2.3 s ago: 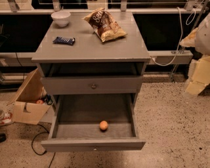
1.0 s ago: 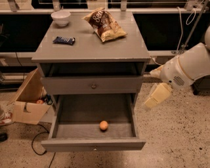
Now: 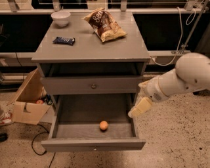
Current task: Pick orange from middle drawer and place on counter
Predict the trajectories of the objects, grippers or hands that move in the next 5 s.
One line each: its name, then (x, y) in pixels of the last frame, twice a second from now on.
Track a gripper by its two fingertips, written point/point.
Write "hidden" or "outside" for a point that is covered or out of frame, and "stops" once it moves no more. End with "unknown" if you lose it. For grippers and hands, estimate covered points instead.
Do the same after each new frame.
orange: (104, 125) (104, 125) (104, 125) (104, 125) (104, 125) (104, 125) (104, 125) (104, 125) (105, 124) (108, 122) (110, 121)
robot gripper: (130, 115)/(139, 85) (121, 118)/(129, 88) (112, 120)/(120, 92) (105, 122)/(114, 94) (106, 124)/(115, 99) (104, 127)/(114, 103) (102, 130)/(111, 107) (100, 133)/(108, 110) (101, 132)/(106, 113) (103, 129)/(106, 114) (106, 126)/(106, 116)

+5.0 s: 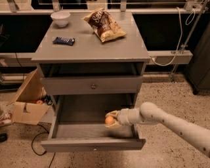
orange: (110, 121) (112, 115) (115, 109) (116, 101) (115, 89) (115, 77) (115, 61) (115, 45) (115, 33) (115, 31) (115, 31)
robot gripper: (106, 126)/(106, 116) (108, 121)/(108, 110) (110, 115)/(110, 103) (111, 107)/(111, 95) (110, 96)/(111, 84) (109, 84)/(110, 72) (109, 68)/(110, 55) (109, 52)/(110, 39) (108, 39)/(111, 28) (109, 36)/(112, 26) (110, 36)/(113, 27)

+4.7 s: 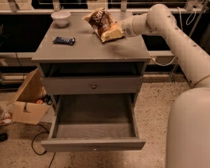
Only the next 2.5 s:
orange: (115, 30) (116, 32) (117, 36) (118, 38) stops
robot gripper: (109, 34)/(113, 25) (110, 37)/(113, 28) (111, 40)/(114, 32) (112, 42)/(115, 34) (113, 42)/(116, 34) (110, 45)/(118, 30)

